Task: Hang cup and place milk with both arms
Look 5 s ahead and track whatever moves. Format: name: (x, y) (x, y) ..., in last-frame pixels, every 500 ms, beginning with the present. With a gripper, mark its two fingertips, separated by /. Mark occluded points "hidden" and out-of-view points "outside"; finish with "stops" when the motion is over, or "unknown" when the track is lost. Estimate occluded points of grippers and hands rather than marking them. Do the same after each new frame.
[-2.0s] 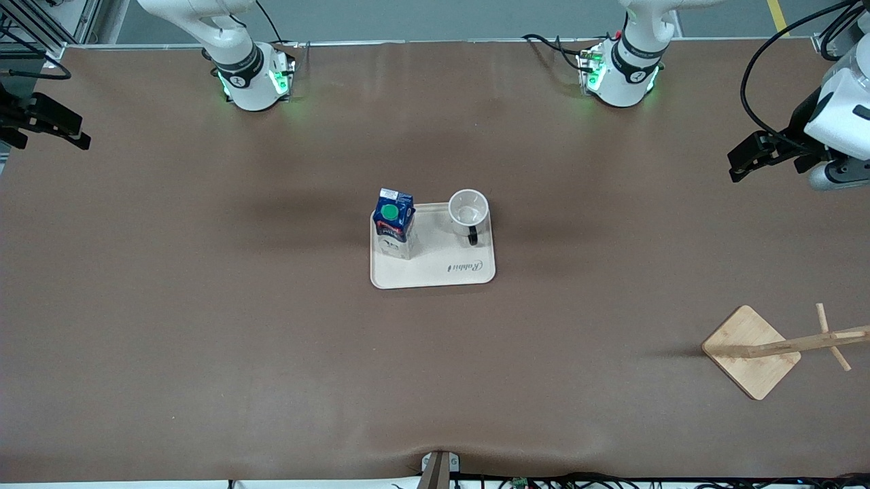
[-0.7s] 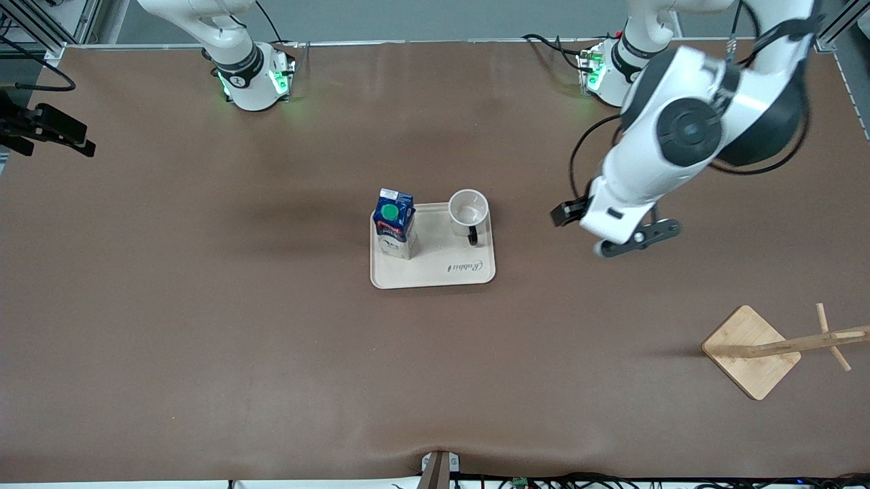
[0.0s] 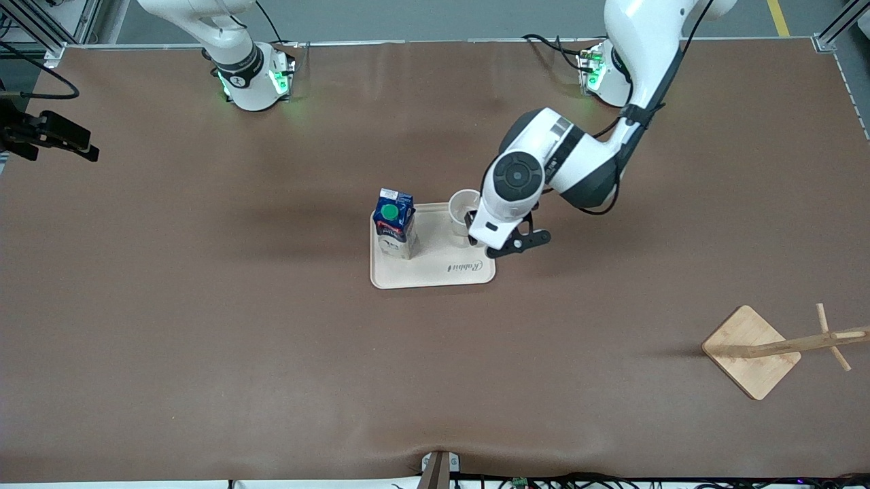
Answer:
white smiley cup with black handle: (469, 216) (469, 216) (469, 216) (509, 234) (548, 252) (611, 268) (704, 281) (793, 294) (803, 301) (813, 308) (818, 310)
robot's left gripper: (481, 221)/(518, 210) (470, 200)/(502, 194) (479, 204)/(490, 202) (483, 211)/(486, 210) (535, 229)/(538, 228) (649, 263)/(652, 263) (757, 274)/(761, 273) (823, 281)/(827, 280) (829, 290)/(832, 290) (840, 299)/(843, 299) (848, 299)/(851, 299)
robot's right gripper: (39, 155)/(95, 156) (43, 159)/(99, 159) (44, 159)/(99, 160) (47, 162)/(102, 162) (50, 164)/(104, 164) (70, 167)/(123, 167) (82, 169)/(134, 168) (86, 169)/(138, 167) (117, 167)/(165, 166) (187, 171)/(234, 175) (251, 179)/(298, 182)

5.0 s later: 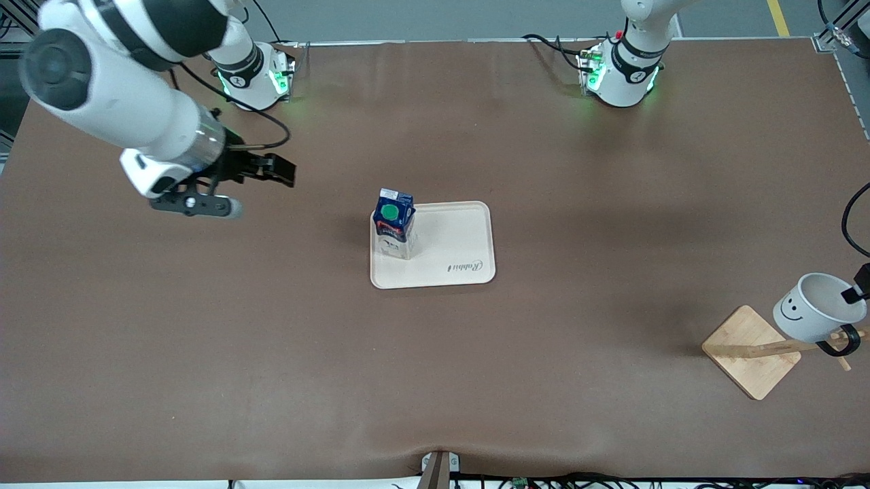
white smiley cup with black handle: (818, 310) (815, 321) (814, 328) (814, 330) (813, 337) (813, 342) (813, 337) (814, 331) (813, 342) (813, 335) (813, 333)
blue and white milk carton: (394, 224) (394, 224) (394, 224) (394, 224) (394, 224) (391, 221) (328, 221) (249, 229) (190, 234) (175, 231) (179, 229)
robot's left gripper: (848, 299)/(851, 299) (808, 304)/(839, 303) (773, 279)/(824, 276) (769, 255)/(827, 254) (757, 237)/(818, 238) (783, 207)/(850, 207) (778, 174)/(845, 173) (777, 161)/(843, 160) (770, 161)/(835, 161) (768, 161)/(832, 161) (757, 163)/(820, 161)
robot's right gripper: (247, 178)/(294, 181) (334, 182)/(378, 187) (368, 200)/(408, 209) (369, 205)/(408, 214) (378, 203)/(410, 212) (379, 200)/(407, 209) (302, 199)/(331, 207) (222, 215)/(252, 219) (149, 222)/(176, 222) (137, 220)/(163, 219) (145, 219)/(170, 219)

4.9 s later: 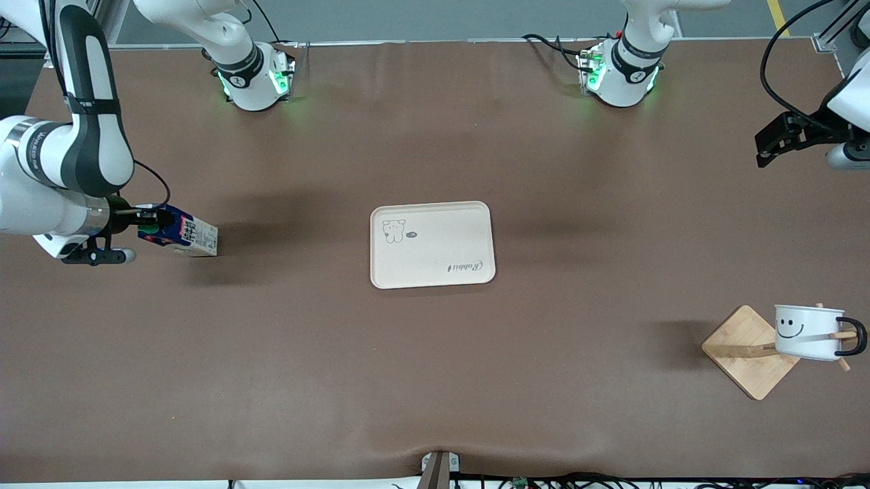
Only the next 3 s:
robot's left gripper: (761, 163)/(825, 161) (741, 163)/(800, 161) stops
robot's right gripper: (145, 219)/(170, 219) (145, 219)/(171, 219) (127, 225)/(166, 225) (106, 240)/(149, 237) (57, 216)/(108, 208) (2, 172)/(57, 165) (20, 149)/(75, 147)

